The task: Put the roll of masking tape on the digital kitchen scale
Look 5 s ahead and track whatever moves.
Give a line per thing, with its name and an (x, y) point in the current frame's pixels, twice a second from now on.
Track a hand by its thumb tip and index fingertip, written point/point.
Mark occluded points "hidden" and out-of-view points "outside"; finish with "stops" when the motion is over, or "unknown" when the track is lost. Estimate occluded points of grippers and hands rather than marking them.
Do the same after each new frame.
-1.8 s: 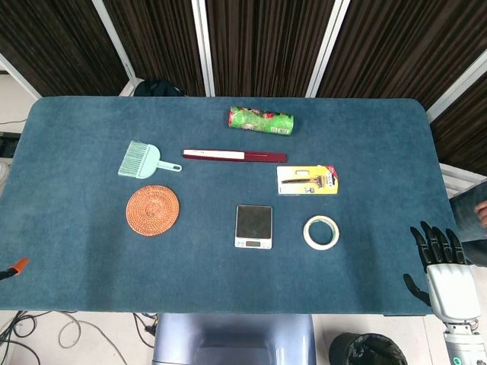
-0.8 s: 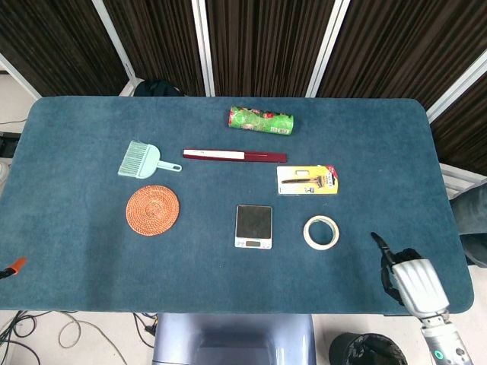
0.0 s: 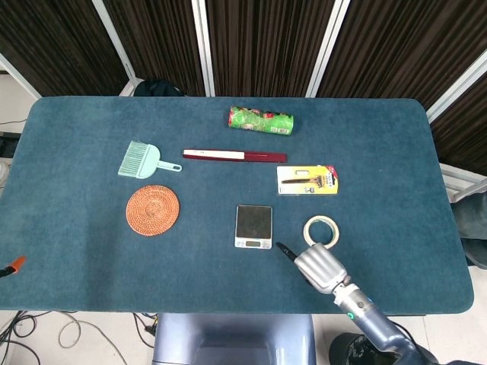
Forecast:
right robot hand: (302, 272)/(277, 243) (277, 267)/(254, 243) (263, 264)/(241, 241) (257, 264)/(237, 242) stops

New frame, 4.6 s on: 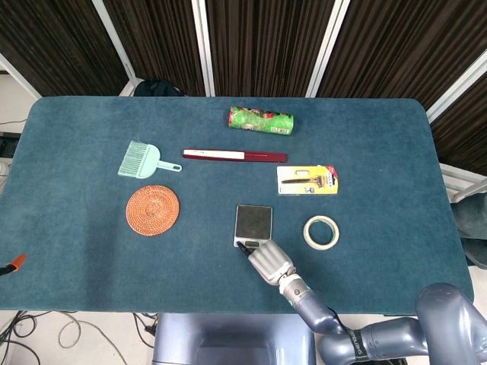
roll of masking tape: (321, 233) (321, 233) (321, 233) (321, 233) (321, 233) (321, 233) (321, 233) (321, 233) (323, 232) (311, 225) (275, 222)
right robot hand: (258, 265)/(237, 243) (257, 265)/(237, 243) (256, 260)/(236, 238) (262, 248)/(242, 220) (294, 246)/(276, 210) (315, 248)/(299, 212) (319, 250)/(304, 214) (320, 250)/(305, 215) (321, 249)/(307, 216) (311, 242)/(296, 212) (277, 239)/(261, 209)

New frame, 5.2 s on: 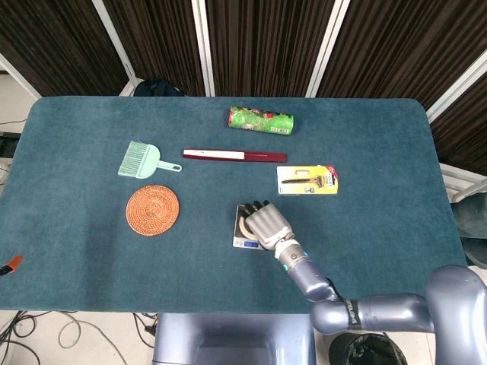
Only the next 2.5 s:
right robot hand: (259, 240)/(243, 210) (253, 239)/(234, 210) (254, 239)/(235, 207) (255, 239)/(235, 208) (298, 225)/(282, 186) (396, 264)/(393, 221)

